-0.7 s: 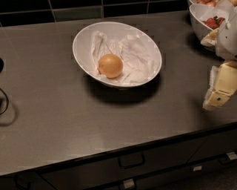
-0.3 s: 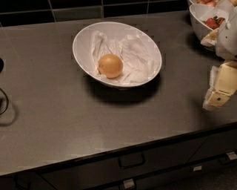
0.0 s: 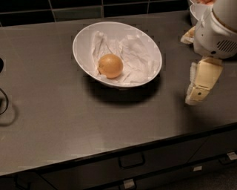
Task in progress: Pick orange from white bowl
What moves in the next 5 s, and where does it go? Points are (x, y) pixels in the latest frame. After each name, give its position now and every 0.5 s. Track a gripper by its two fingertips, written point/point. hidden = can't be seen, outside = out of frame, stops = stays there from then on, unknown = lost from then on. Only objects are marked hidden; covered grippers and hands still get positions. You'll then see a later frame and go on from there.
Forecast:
robot gripper: (190, 103)/(183, 41) (168, 94)/(156, 35) (159, 89)/(145, 31) (154, 84)/(140, 27) (143, 75)/(128, 21) (133, 74)/(118, 22) (127, 71)/(113, 28) (121, 70)/(108, 35) (118, 71)/(105, 37) (117, 72)/(105, 41) (116, 71)/(105, 45)

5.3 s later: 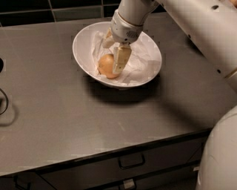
robot gripper: (116, 73)/(105, 46) (116, 75)/(105, 47) (119, 77)/(105, 43) (122, 78)/(106, 38) (119, 76)/(106, 44) (115, 75)/(106, 50) (113, 76)/(106, 53) (114, 77)/(106, 55) (114, 79)/(107, 56) (114, 79)/(107, 57) (114, 77)/(107, 54)

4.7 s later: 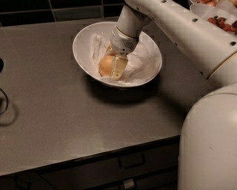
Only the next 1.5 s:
orange: (111, 67) (111, 64) (112, 60) (112, 58)
robot gripper: (114, 79)/(107, 57) (114, 76)/(107, 53) (115, 73)/(107, 49) (115, 71)/(108, 46)

